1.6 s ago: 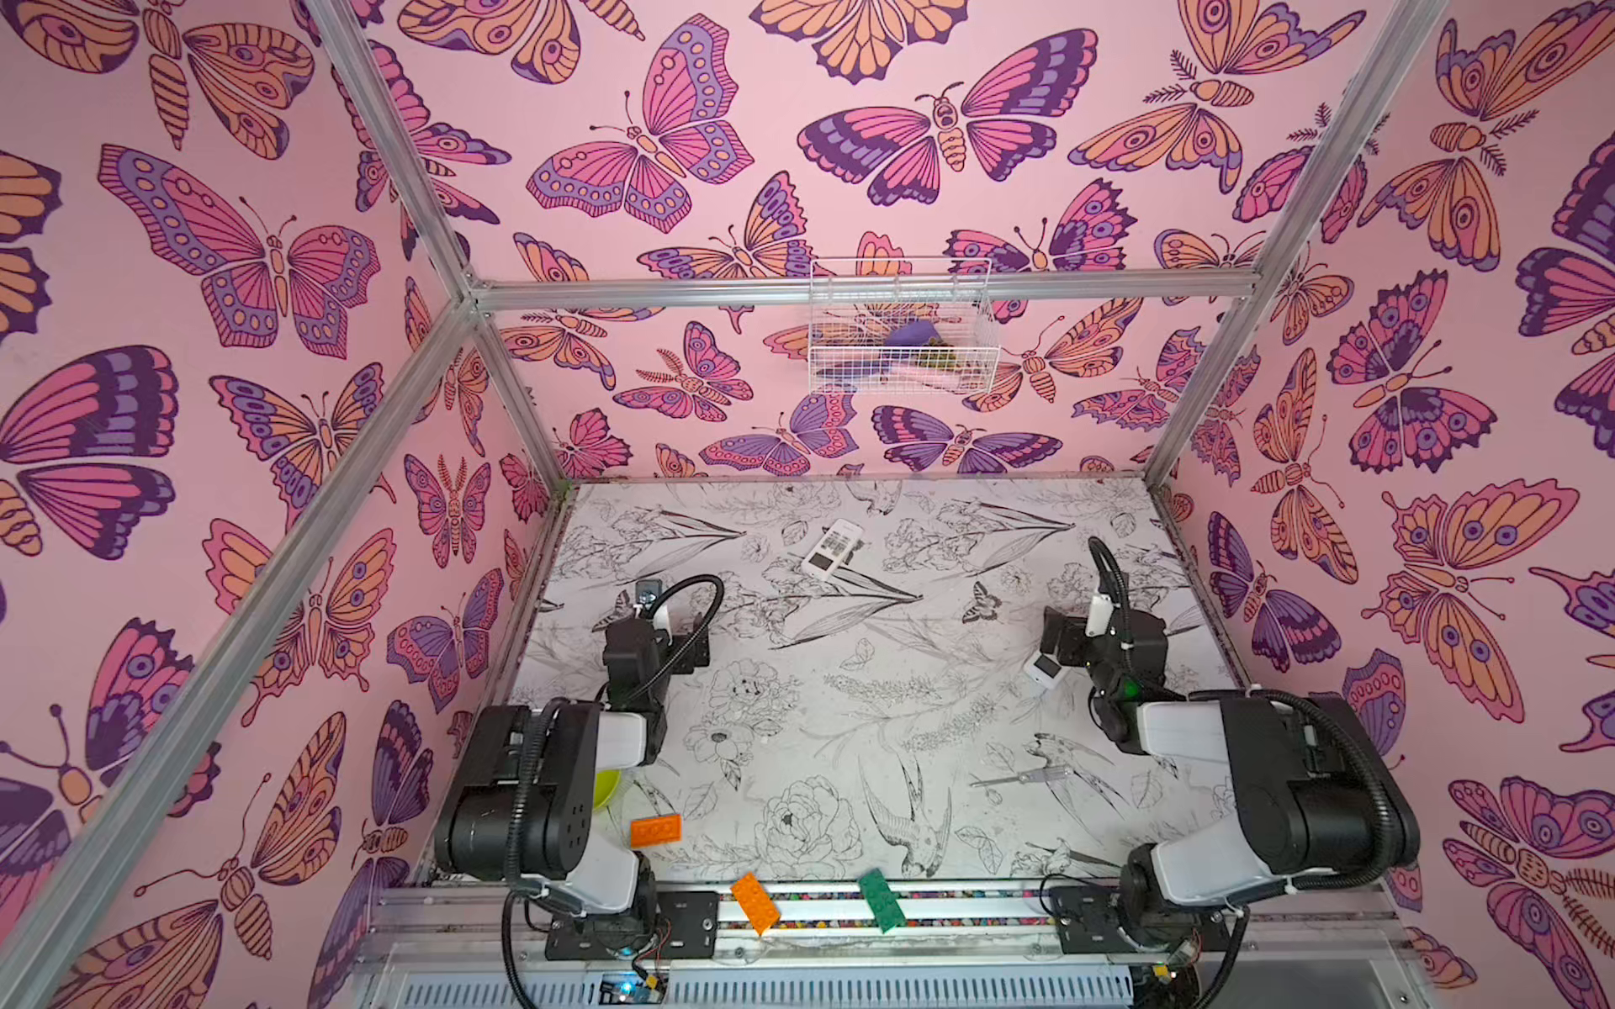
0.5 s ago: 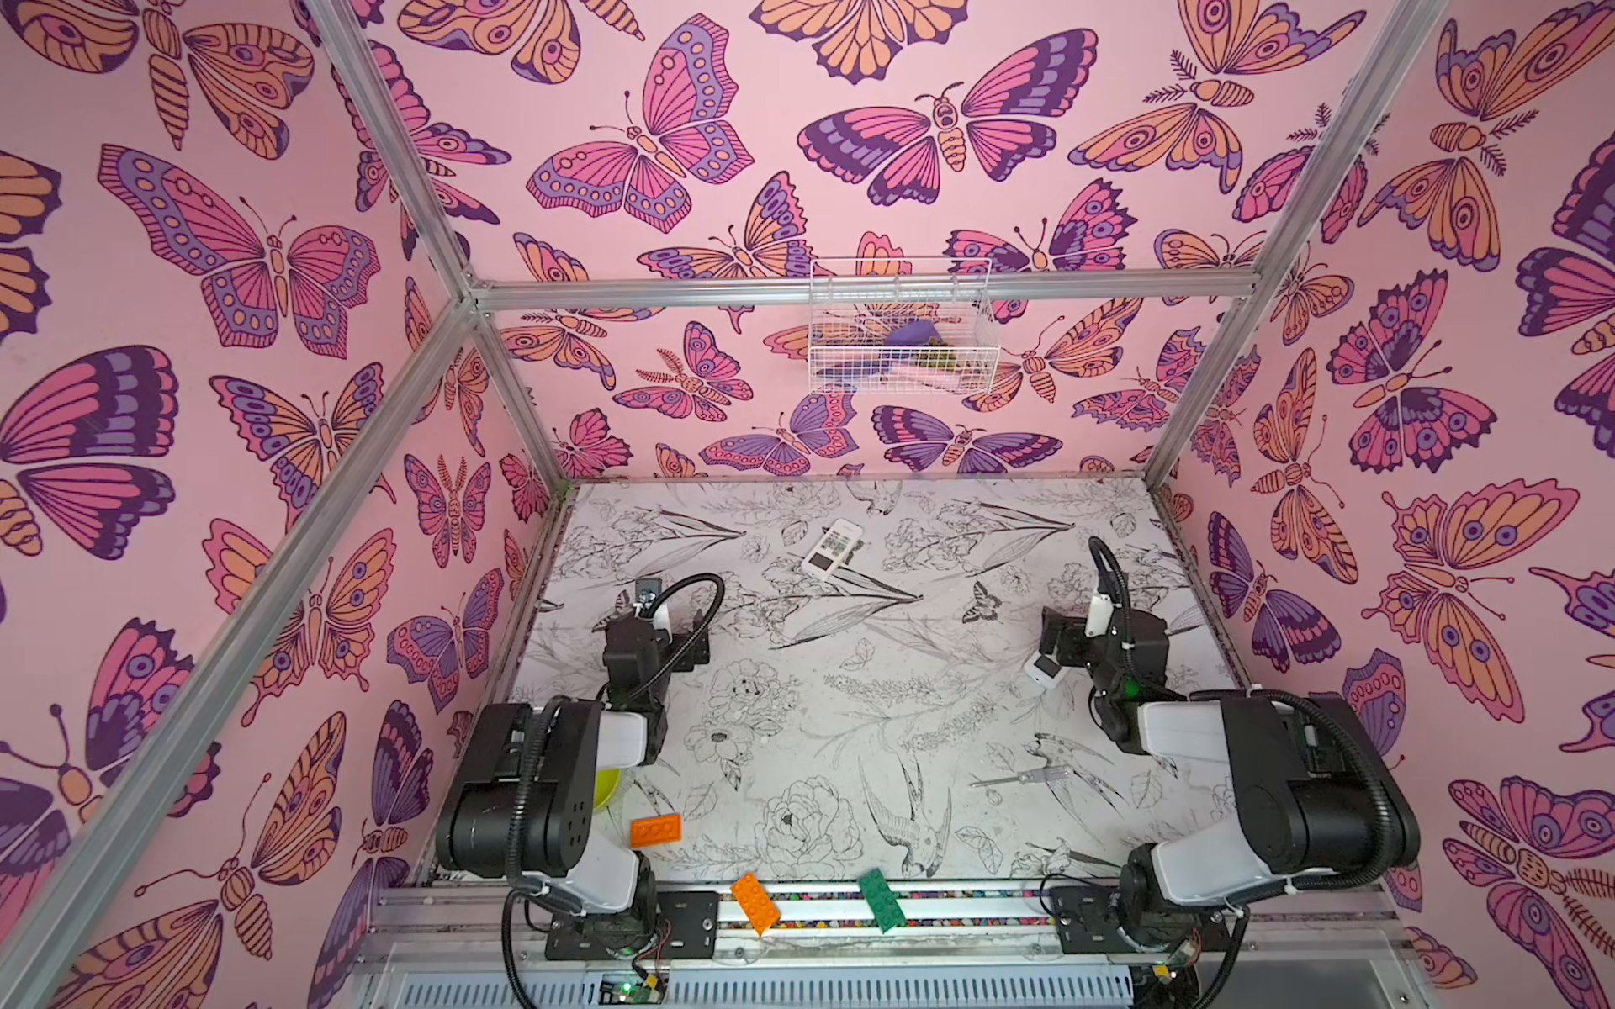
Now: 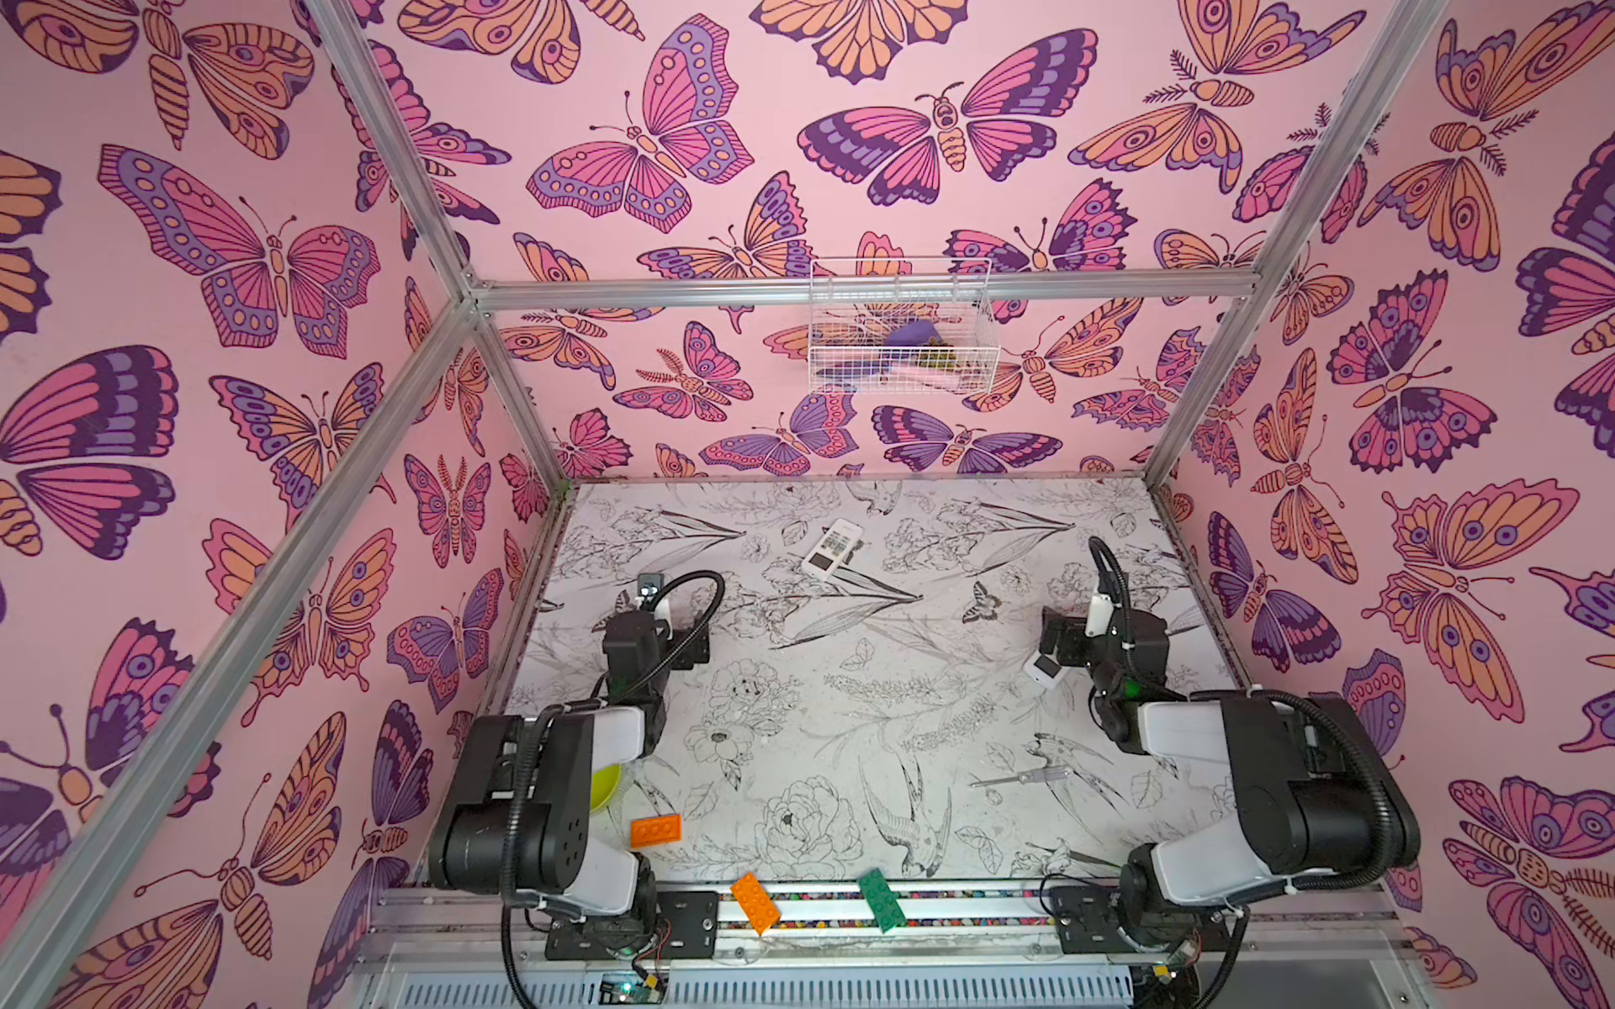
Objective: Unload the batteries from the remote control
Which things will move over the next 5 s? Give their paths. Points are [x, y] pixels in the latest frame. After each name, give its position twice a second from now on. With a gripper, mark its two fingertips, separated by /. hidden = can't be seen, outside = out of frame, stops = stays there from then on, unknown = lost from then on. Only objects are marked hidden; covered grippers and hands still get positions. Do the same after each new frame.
white remote control: [1055, 653] [1055, 653] [1055, 653] [1055, 653] [1054, 653] [1052, 653] hidden [922, 576] [877, 592] [858, 618] [853, 633]
left gripper: [704, 633]/[704, 653] [715, 618]/[712, 641] [727, 603]/[719, 628] [729, 608]/[722, 631] [730, 609]/[723, 631] [731, 610]/[724, 633] [736, 589]/[728, 625] [772, 508]/[759, 596] [810, 524]/[780, 610] [838, 565]/[802, 633] [845, 595]/[813, 648]
right gripper: [1042, 643]/[1047, 613] [1045, 646]/[1057, 613] [1047, 648]/[1067, 613] [1021, 649]/[1055, 668] [1021, 653]/[1057, 668] [1022, 649]/[1047, 656] [993, 628]/[1009, 621] [920, 612]/[939, 594] [887, 632]/[903, 599] [876, 658]/[891, 623] [873, 666]/[886, 628]

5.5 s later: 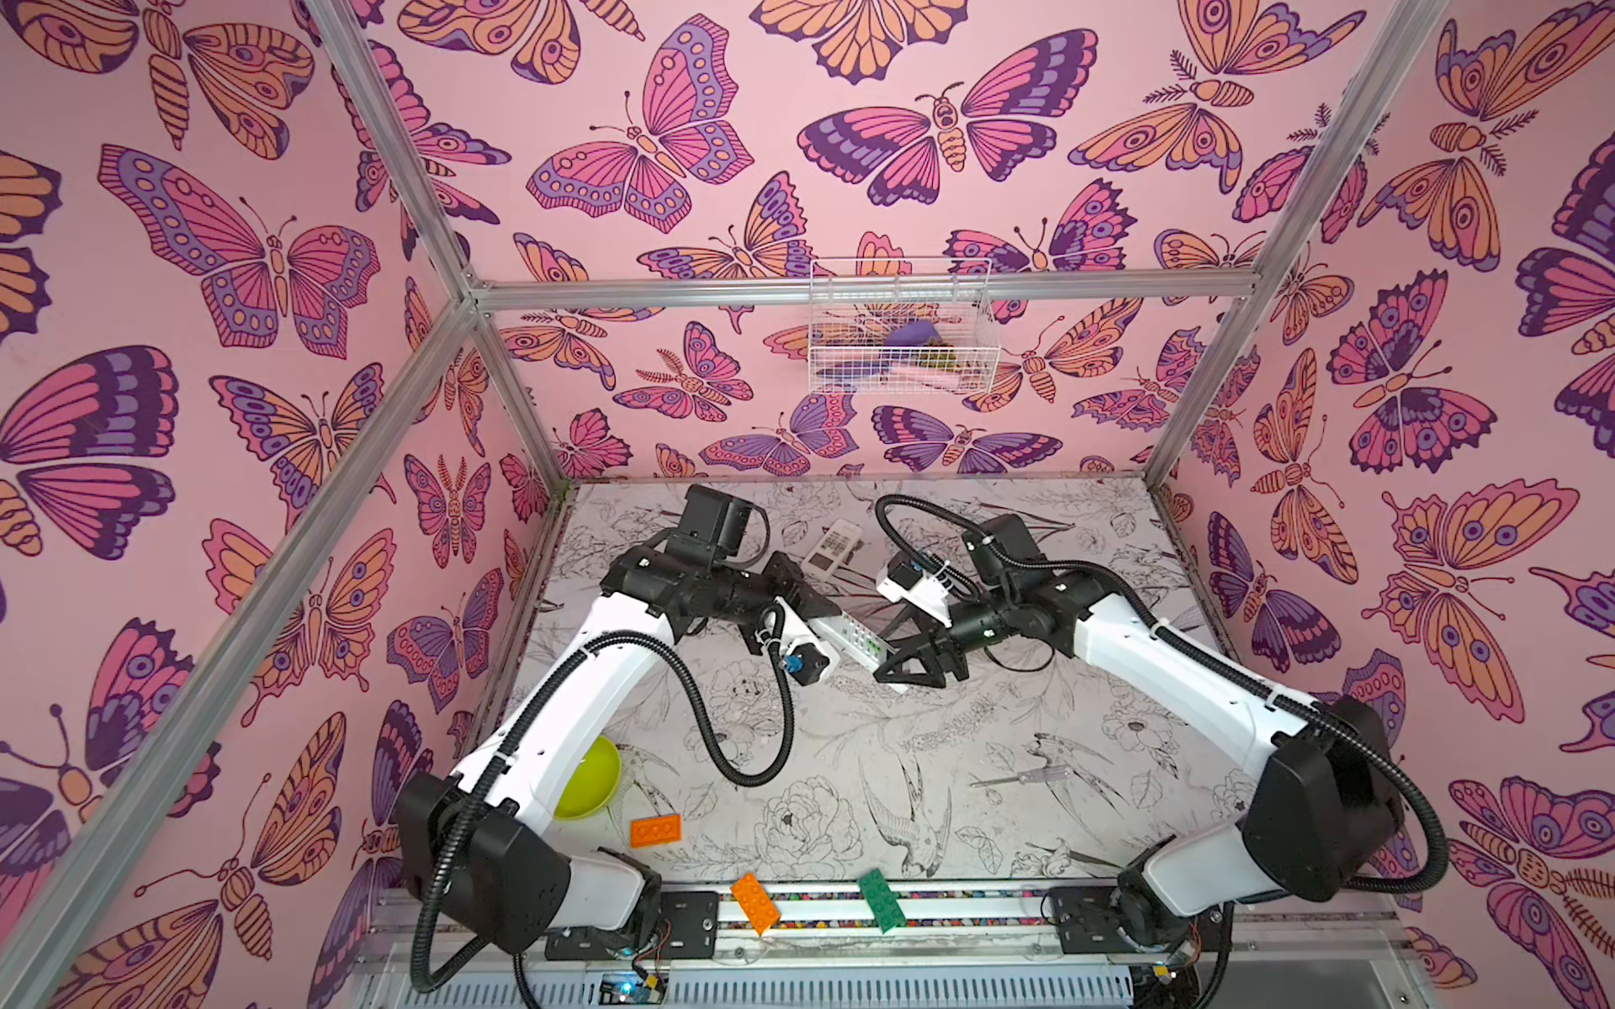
white battery cover: hidden hidden [785, 674] [794, 675] [808, 677] [812, 680] [813, 681] [820, 676] [823, 674] [819, 672] [832, 666]
left gripper: [840, 613]/[818, 648] [832, 618]/[823, 641] [811, 654]/[805, 658] [807, 681]/[802, 672] [821, 684]/[816, 674] stops
right gripper: [873, 676]/[886, 633] [891, 666]/[906, 614] [902, 650]/[926, 610] [888, 650]/[909, 626] [867, 658]/[882, 643] [862, 667]/[875, 654] [862, 668]/[873, 656] [871, 663]/[881, 651] [871, 661]/[881, 648] [865, 662]/[875, 650] [878, 656]/[888, 644]

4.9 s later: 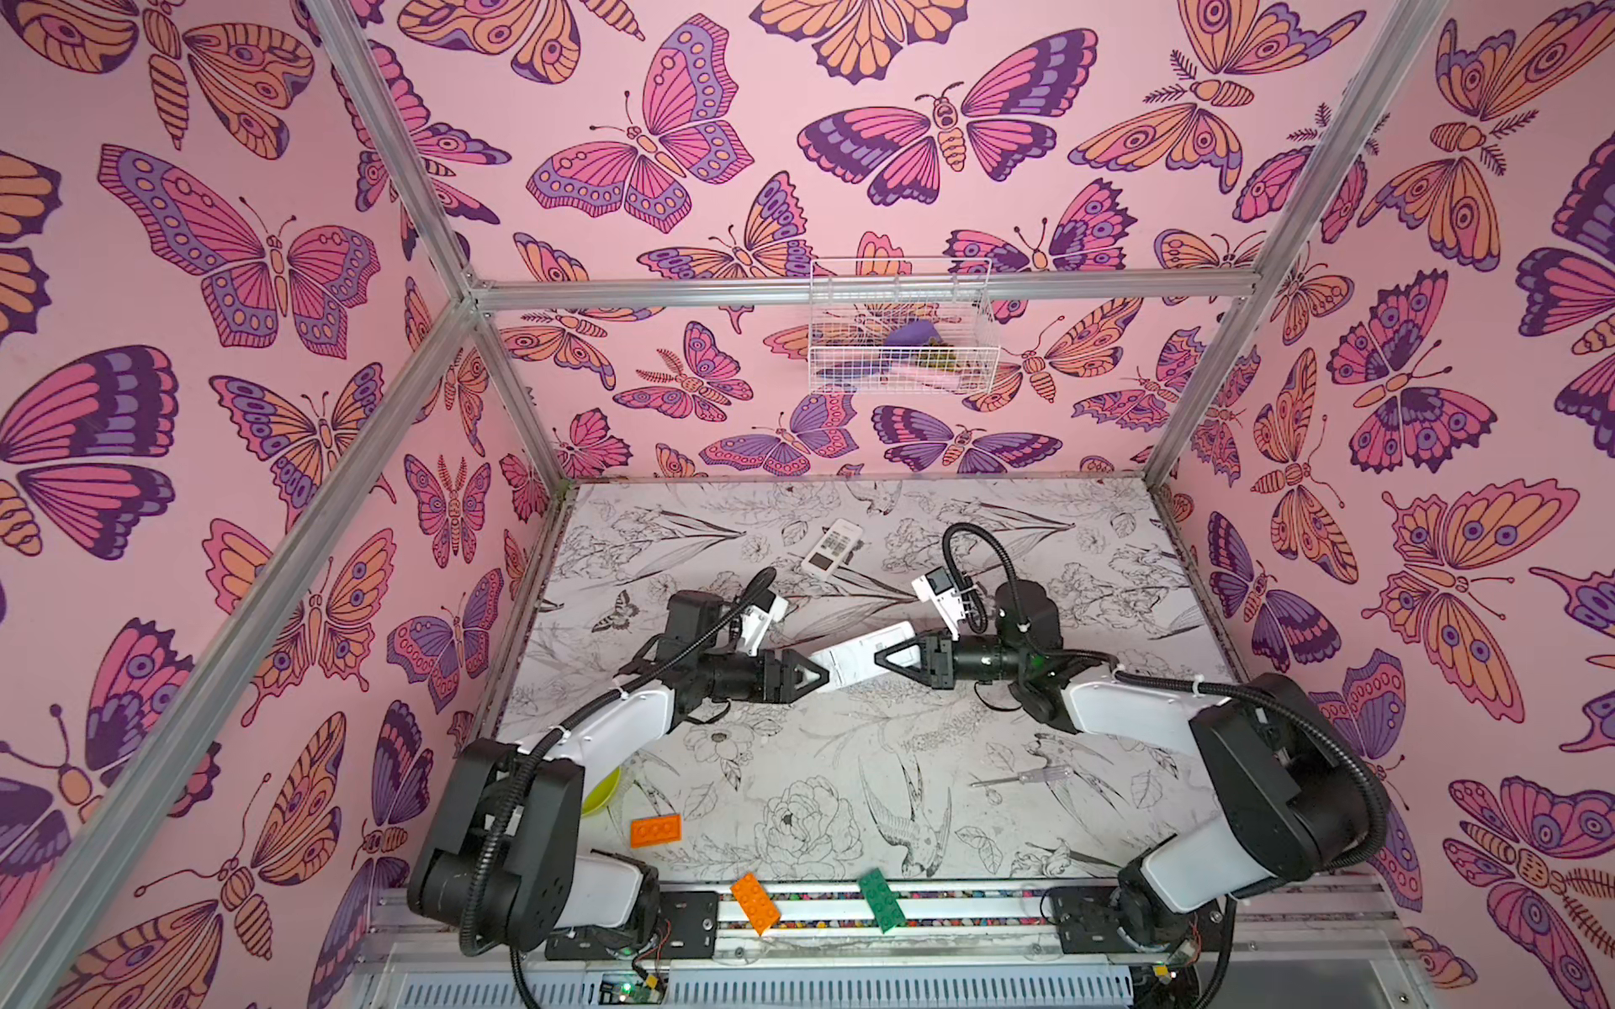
white remote control: [863, 656] [891, 646] [897, 638] [899, 634] [913, 621] [910, 615] [881, 621] [881, 619] [888, 615] [883, 646] [886, 663]
white battery cover: [825, 668] [860, 658] hidden hidden hidden hidden [856, 633] [853, 633] hidden [782, 671] [782, 671]
left gripper: [830, 679]/[825, 666] [805, 663]/[800, 656] [788, 659]/[783, 652] [780, 656]/[775, 648] [775, 653]/[770, 646] [807, 647]/[802, 639] [853, 648]/[848, 637] [843, 652]/[838, 641] [830, 653]/[825, 643] [772, 633]/[767, 623] [760, 631]/[755, 623]
right gripper: [873, 658]/[883, 646] [896, 646]/[906, 636] [893, 641]/[907, 631] [889, 636]/[903, 628] [898, 626]/[913, 618] [898, 614]/[913, 610] [871, 626]/[886, 618] [874, 623]/[888, 615] [888, 618]/[901, 608] [891, 643]/[898, 633] [891, 663]/[898, 653]

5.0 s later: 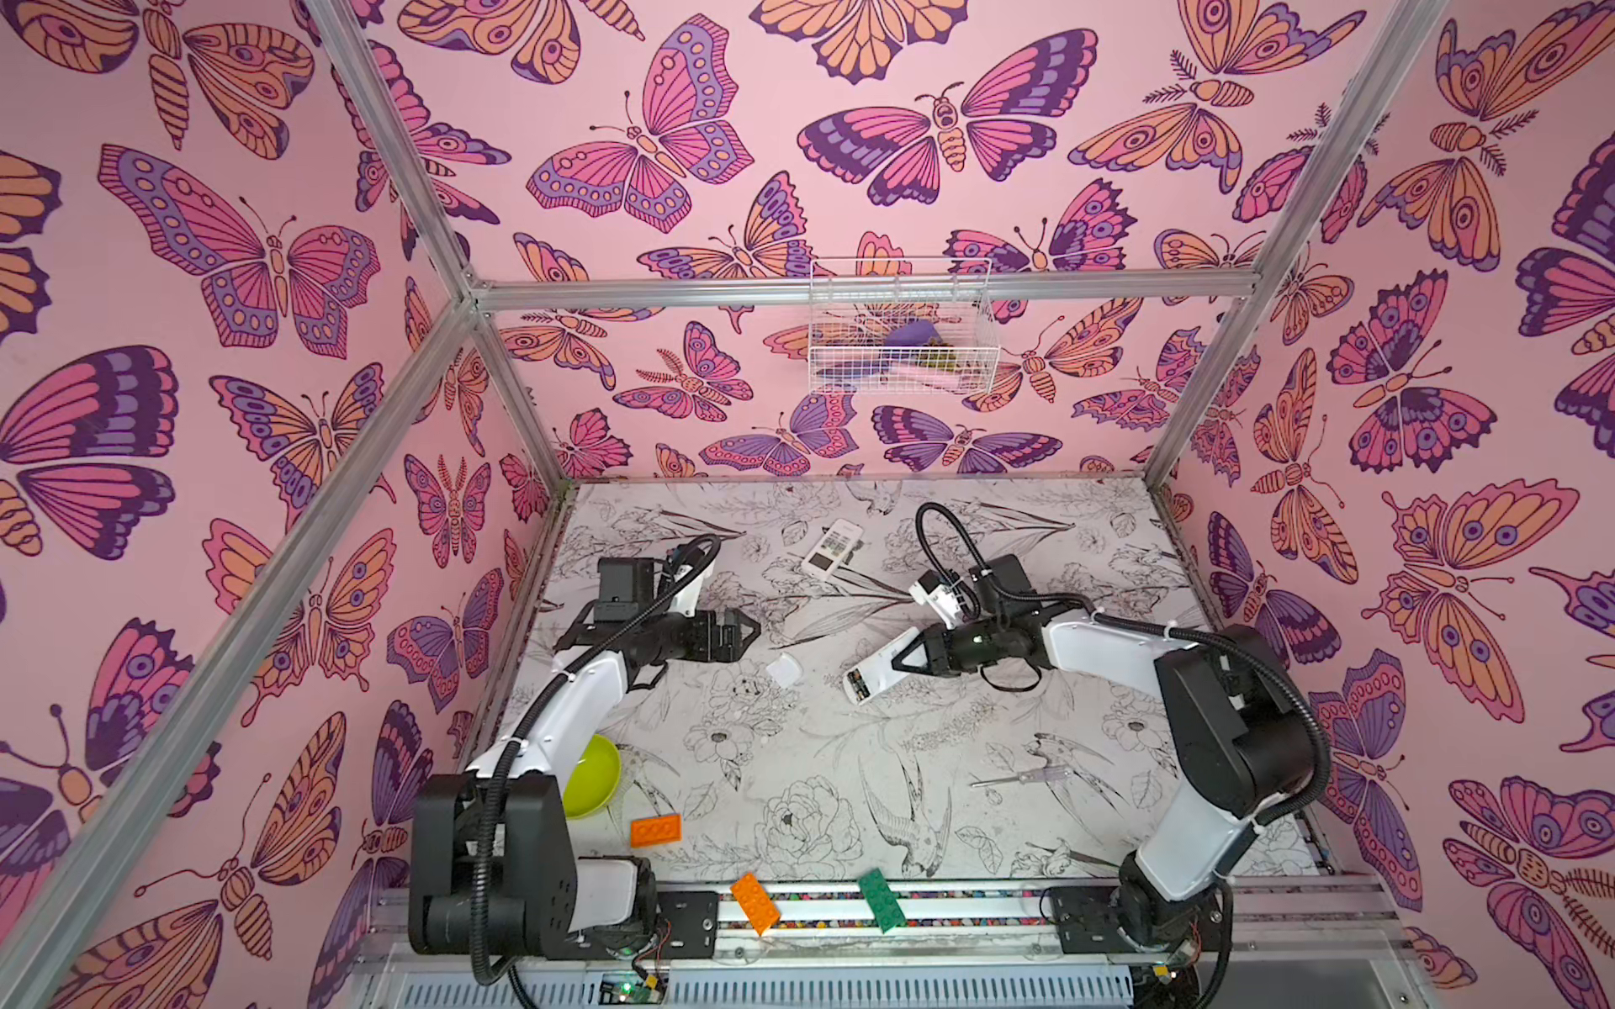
right gripper: [891, 663]/[898, 653] [899, 668]/[906, 658] [920, 668]/[930, 656] [926, 676]/[935, 663] [901, 679]/[908, 667] [875, 662]/[883, 651] [911, 651]/[919, 638] [1000, 701]/[1007, 677] [1032, 745]/[1040, 717] [1029, 760]/[1042, 742] [1023, 766]/[1039, 765]

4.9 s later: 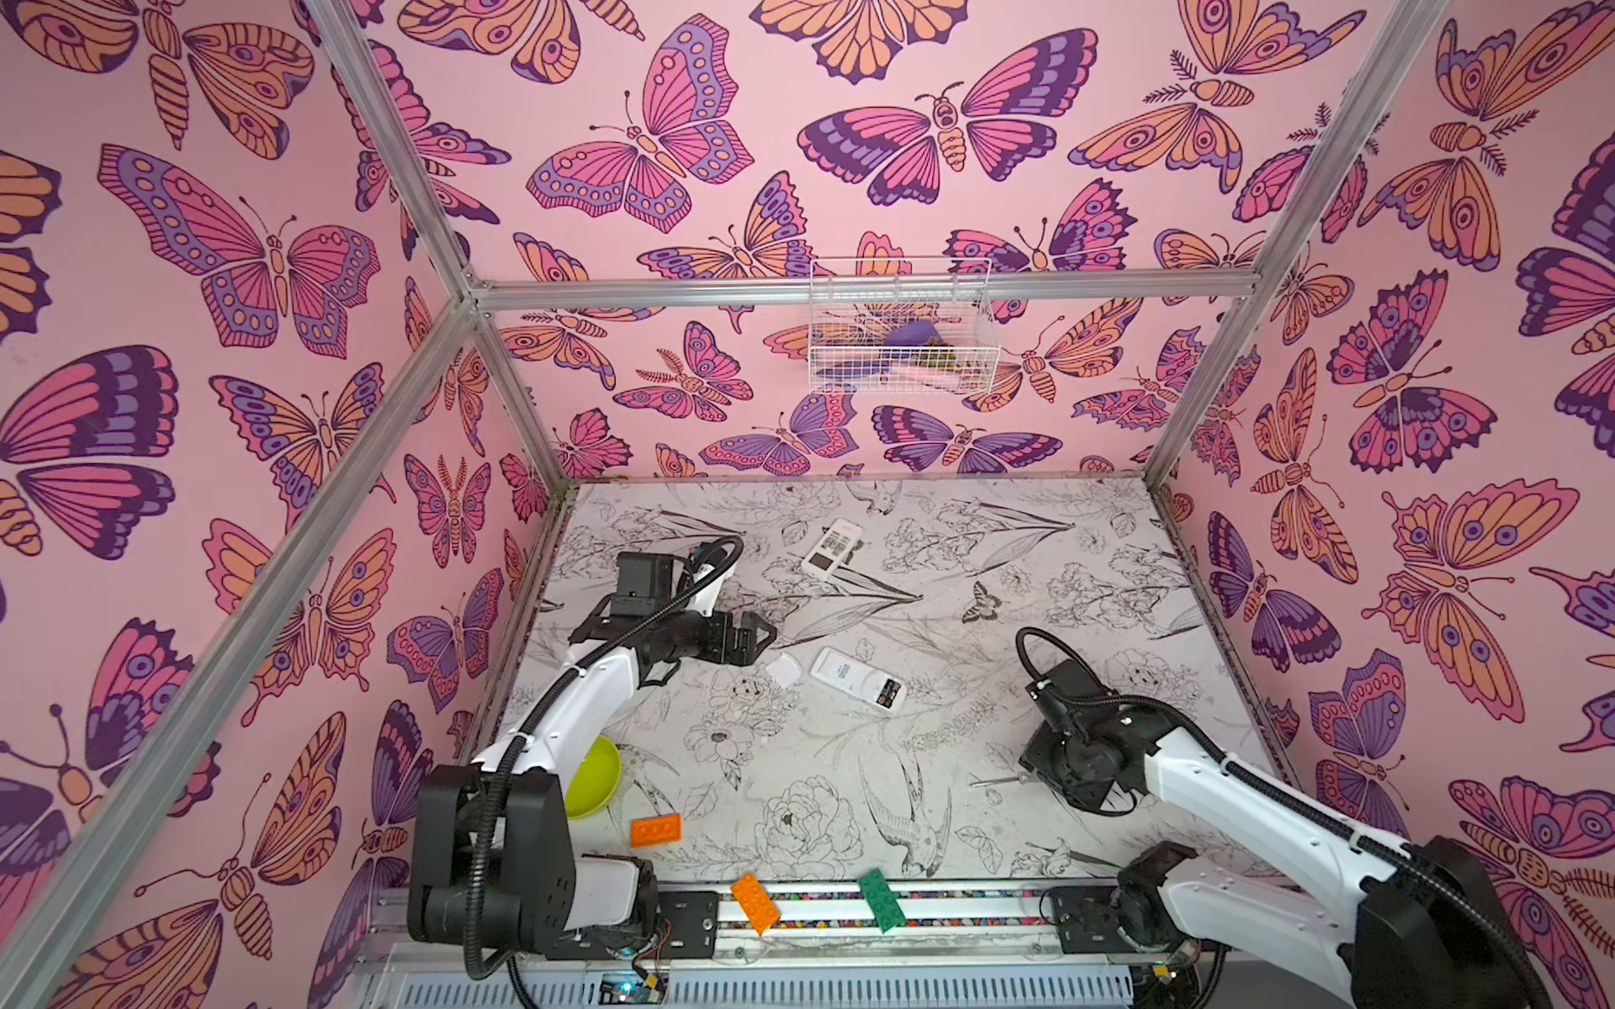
thin clear-handled screwdriver: [1019, 777] [1022, 782] [1035, 769] [1034, 729] [1023, 686] [1011, 683] [989, 668] [981, 661] stops
left gripper: [777, 633]/[772, 626] [775, 636]/[770, 626] [787, 621]/[780, 609] [832, 605]/[816, 586] [884, 642]/[869, 602] [919, 683]/[906, 625] [952, 706]/[949, 649] [954, 700]/[956, 654] [954, 686]/[956, 658] stops
right gripper: [1022, 764]/[1040, 764] [1030, 777]/[1037, 769] [1039, 761]/[1044, 753] [1042, 727]/[1045, 718] [1031, 691]/[1032, 679] [1016, 690]/[1016, 678] [994, 676]/[994, 663] stops

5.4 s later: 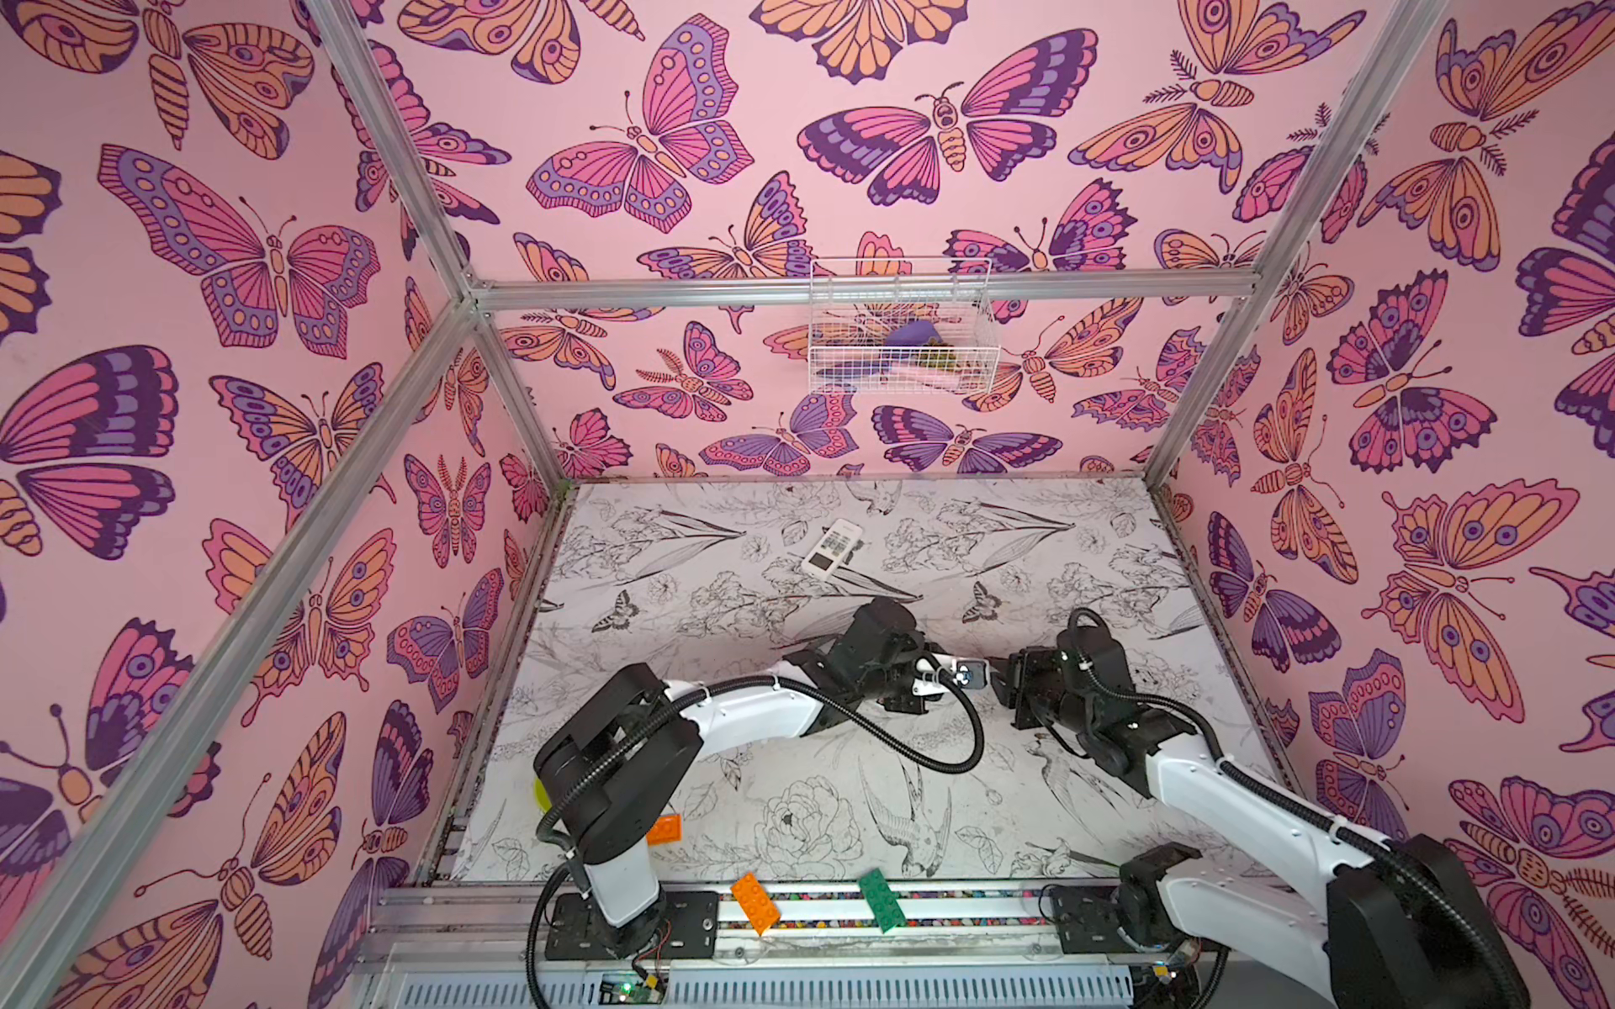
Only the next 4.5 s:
thin clear-handled screwdriver: [974, 661] [965, 654] hidden hidden [832, 629] [823, 636] [826, 627] [830, 618] stops
left gripper: [954, 668]/[954, 656] [947, 661]/[947, 651] [891, 635]/[889, 627] [840, 631]/[837, 623] [814, 640]/[811, 633] [815, 646]/[813, 638] [820, 637]/[818, 629] [825, 628]/[823, 621] stops
right gripper: [987, 671]/[987, 656] [987, 680]/[988, 649] [1004, 635]/[995, 605] [993, 622]/[978, 590] [952, 611]/[950, 585] [898, 588]/[914, 578] [874, 600]/[883, 590] [851, 613]/[853, 603] stops

